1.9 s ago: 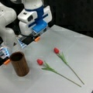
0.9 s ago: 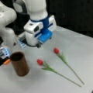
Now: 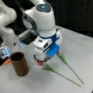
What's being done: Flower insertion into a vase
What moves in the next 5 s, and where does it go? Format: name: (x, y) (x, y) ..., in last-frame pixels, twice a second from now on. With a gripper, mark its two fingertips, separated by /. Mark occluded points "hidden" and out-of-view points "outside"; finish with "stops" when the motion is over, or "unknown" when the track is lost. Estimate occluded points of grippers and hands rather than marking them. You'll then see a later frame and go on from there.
red tulip: (55, 72) (55, 72) (55, 72) (55, 72) (55, 72) (55, 72) (55, 72) (55, 71) (53, 66) (51, 51) (51, 40)
gripper: (47, 60)/(55, 51) (50, 65)/(58, 57) (51, 67)/(58, 58) (52, 71)/(59, 62) (52, 73)/(59, 64) (53, 76)/(60, 67) (56, 76)/(60, 70) (58, 75)/(59, 75) (59, 72)/(59, 72) (55, 53)/(55, 53) (54, 43)/(55, 42)

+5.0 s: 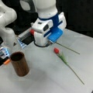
red tulip: (51, 40) (51, 35) (49, 32) (41, 33) (28, 34) (13, 33) (4, 35) (3, 36) (2, 36) (3, 35) (4, 37)
gripper: (54, 43)/(55, 42) (54, 38)/(54, 37) (52, 33)/(52, 33) (48, 35)/(49, 35) (33, 37)/(34, 36) (13, 35)/(14, 34) (4, 36)/(4, 35) (1, 37)/(1, 36) outside outside (1, 35)/(2, 34)

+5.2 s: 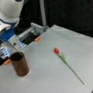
red tulip: (5, 39) (5, 42) (4, 43) (6, 43) (8, 42) (9, 43) (9, 46) (9, 48) stops
gripper: (1, 36)/(2, 36) (0, 38)/(1, 37) outside/(0, 38) (2, 39)/(2, 39) (9, 44)/(10, 44) (12, 48)/(12, 47) (13, 51)/(14, 50) (11, 52)/(17, 47) (10, 50)/(21, 43) (22, 47)/(33, 39) (30, 42)/(41, 35)

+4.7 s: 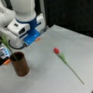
gripper: (25, 46)/(36, 38) (35, 39)/(45, 32) (48, 40)/(56, 33) (58, 45)/(65, 37) (62, 52)/(70, 44) (62, 56)/(70, 48) (62, 59)/(69, 52) (63, 65)/(70, 57) (65, 68)/(71, 60) (65, 70)/(72, 62) (65, 70)/(72, 62)

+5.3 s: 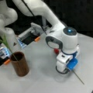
red tulip: (67, 64) (67, 64) (66, 60) (63, 49) (59, 39) (52, 31) (42, 25) (30, 22) (19, 23) (10, 26) (3, 30)
gripper: (65, 70)/(72, 62) (68, 68)/(71, 65) (69, 63)/(70, 63) (67, 52)/(67, 51) (63, 41)/(63, 41) (56, 34)/(56, 34) (46, 28)/(47, 28) (35, 24)/(35, 24) (21, 25)/(21, 24) (8, 25)/(9, 25) (0, 29)/(1, 29)

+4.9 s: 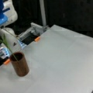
red tulip: (4, 29) (2, 33) (2, 33) (4, 35) (3, 38) (3, 38) (4, 39) (5, 40) (6, 41) (7, 43) (8, 43)
gripper: (2, 28)/(2, 28) outside outside (0, 33)/(1, 33) outside outside (0, 36)/(1, 36) (3, 39)/(4, 39) (8, 44)/(8, 44) (10, 46)/(10, 46) (11, 47)/(11, 46)

